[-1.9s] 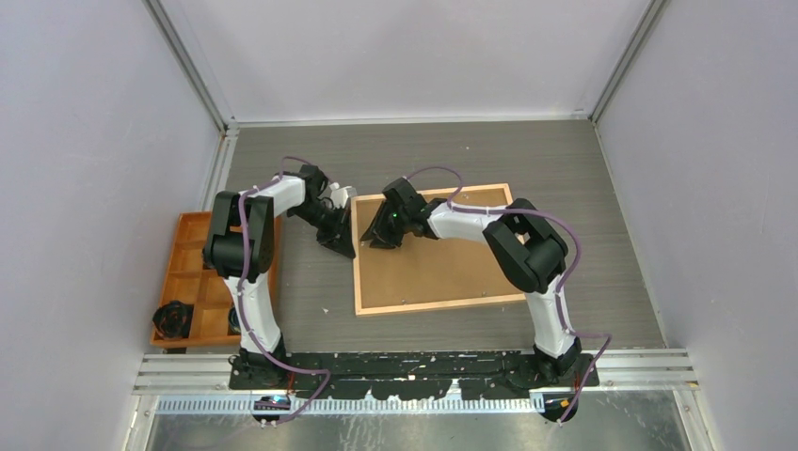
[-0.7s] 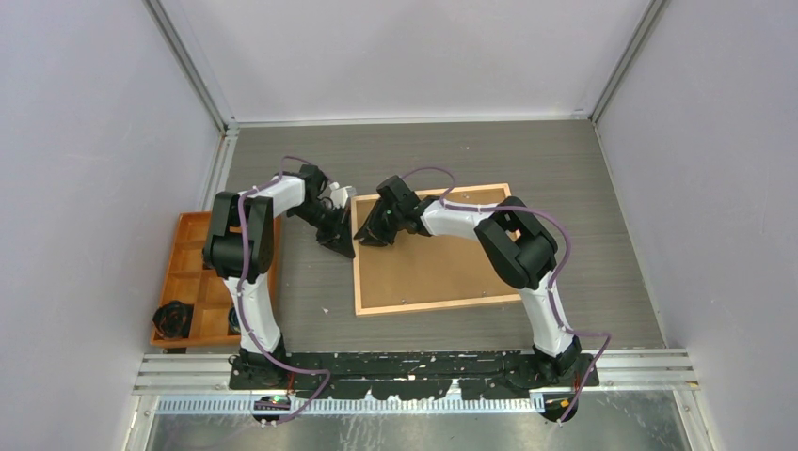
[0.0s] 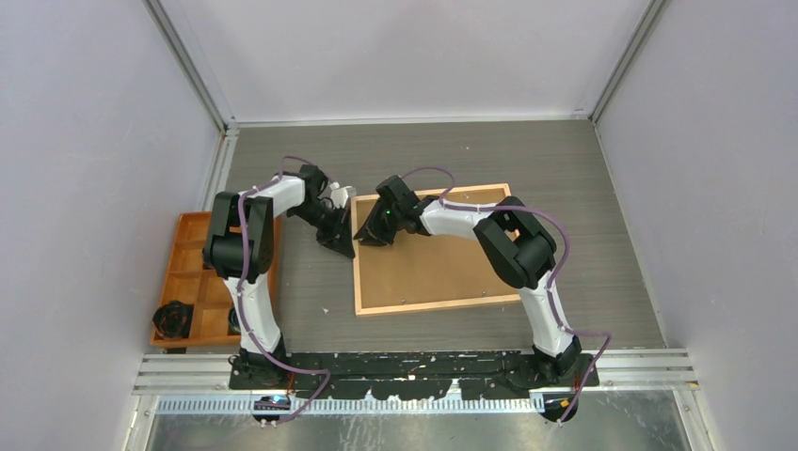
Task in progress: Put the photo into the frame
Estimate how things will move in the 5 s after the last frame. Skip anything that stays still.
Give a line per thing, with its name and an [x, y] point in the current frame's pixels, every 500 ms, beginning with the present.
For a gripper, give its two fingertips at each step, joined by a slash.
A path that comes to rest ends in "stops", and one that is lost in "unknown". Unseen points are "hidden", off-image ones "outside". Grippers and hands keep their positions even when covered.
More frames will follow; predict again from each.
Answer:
wooden picture frame with photo: [438, 248] [438, 248] [438, 248] [431, 244] [417, 233] [419, 227] [425, 229] [431, 232] stops
robot's left gripper: [354, 256]/[354, 256] [347, 254]/[348, 254] [349, 273]/[349, 273] [353, 279]/[354, 279] [383, 302]/[391, 314] [336, 217]/[345, 222] [331, 235]/[333, 235] [351, 270]/[354, 271] [355, 259]/[360, 259] stops
robot's right gripper: [357, 238]/[362, 242] [393, 200]/[410, 217] [507, 185]/[527, 212] [491, 187]/[510, 212] [419, 162]/[444, 178] [482, 192]/[507, 215] [471, 224]/[491, 250] [477, 204]/[498, 229] [432, 203]/[450, 218] [379, 242]/[391, 251] [366, 246]/[377, 253]

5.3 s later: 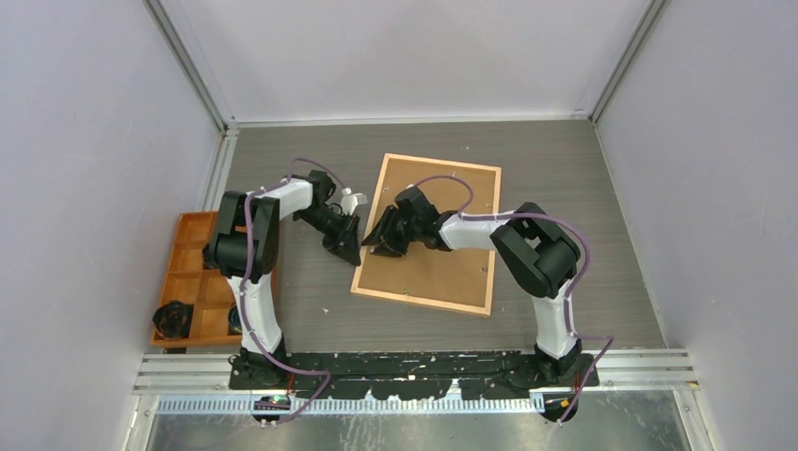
robot's left gripper: [359, 263]/[360, 263] [359, 263]/[360, 263] [359, 263]/[360, 263] [346, 253]/[349, 253] [355, 273]/[359, 275] [375, 300]/[378, 304] [389, 285]/[395, 294] [311, 201]/[317, 201] [319, 208]/[324, 208] stops
robot's right gripper: [363, 244]/[374, 252] [362, 245]/[371, 251] [361, 245]/[370, 251] [430, 187]/[447, 209] [485, 204]/[506, 227] [458, 186]/[480, 206] [451, 177]/[476, 196] [386, 207]/[404, 217] [344, 228]/[360, 236] [338, 233]/[354, 240] [335, 236]/[350, 243]

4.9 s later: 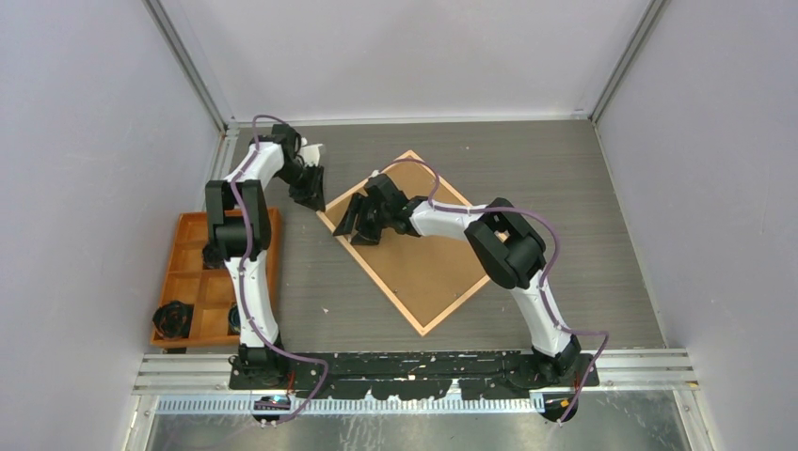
wooden picture frame with photo: [418, 237] [418, 237] [418, 237] [427, 242] [433, 246] stops
robot's left gripper: [320, 210]/[325, 210] [321, 210]/[326, 210] [322, 209]/[326, 210] [328, 220]/[332, 220] [333, 229]/[337, 229] stops
robot's right gripper: [335, 236]/[350, 243] [334, 235]/[350, 243] [341, 229]/[357, 237] [394, 170]/[408, 181] [383, 179]/[397, 188] [377, 184]/[391, 193] [378, 191]/[392, 200] [377, 191]/[390, 200] [373, 189]/[386, 198] [386, 185]/[398, 195] [387, 185]/[399, 195]

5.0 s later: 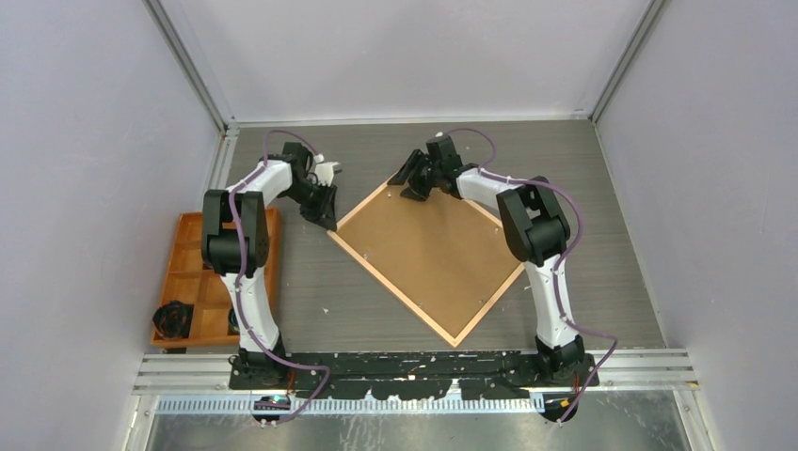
robot's right gripper: [388, 185]/[400, 195] [380, 189]/[392, 198] [379, 188]/[390, 197] [379, 188]/[390, 197] [380, 189]/[391, 198] [380, 189]/[391, 198] [378, 187]/[388, 197] [375, 185]/[385, 194] stops

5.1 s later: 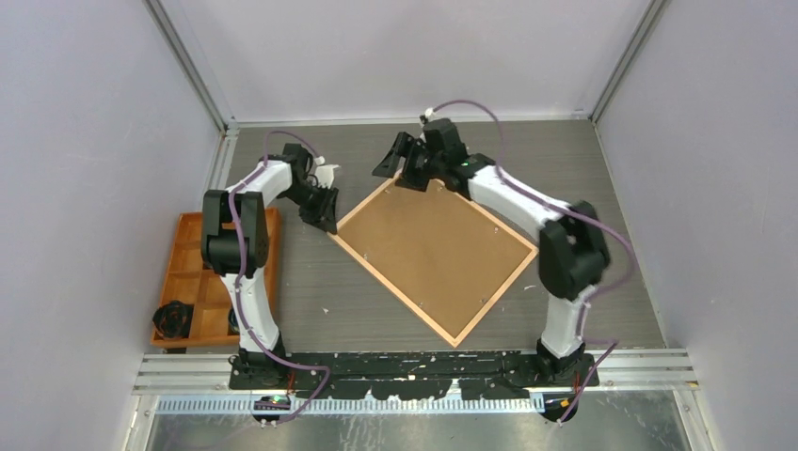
wooden picture frame with photo: [434, 247] [434, 247] [434, 247] [432, 246] [429, 245] [427, 244] [425, 243] [423, 238] [420, 234] [417, 232] [413, 228]
robot's left gripper: [329, 231]/[336, 231] [314, 232]/[337, 240] [311, 250]/[332, 263] [313, 249]/[332, 268] [318, 238]/[331, 271] [344, 222]/[347, 254] [357, 226]/[355, 239] [357, 224]/[355, 230] [352, 220]/[350, 227] [350, 219]/[349, 225] [347, 190]/[348, 225]
robot's right gripper: [373, 175]/[394, 184] [395, 285]/[424, 268] [389, 293]/[402, 282] [392, 291]/[396, 287] [392, 287]/[394, 285] [384, 270]/[387, 269] [386, 272]/[388, 270] [390, 261]/[411, 243] [394, 284]/[413, 250] [409, 276]/[418, 253] [413, 261]/[418, 252]

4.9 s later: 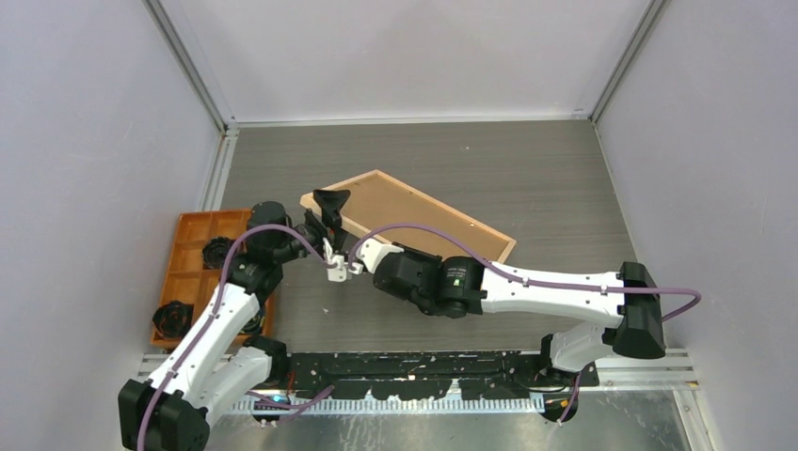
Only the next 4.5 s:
wooden picture frame with photo: [415, 230] [394, 212] [409, 200] [410, 208] [407, 223] [407, 231] stops
robot's left gripper: [349, 194]/[349, 227] [298, 151]/[324, 188] [285, 173]/[314, 201] [300, 215]/[326, 236] [304, 219]/[331, 236] [305, 221]/[333, 236] [304, 217]/[333, 231] [293, 210]/[326, 218] [286, 225]/[319, 230] [276, 213]/[310, 213]
robot's right gripper: [414, 262]/[418, 252] [392, 217]/[400, 209] [425, 172]/[434, 172] [457, 229]/[463, 232] [454, 242]/[462, 245] [459, 246]/[473, 251] [461, 222]/[490, 230] [544, 207]/[576, 226] [555, 221]/[584, 242] [534, 206]/[566, 220]

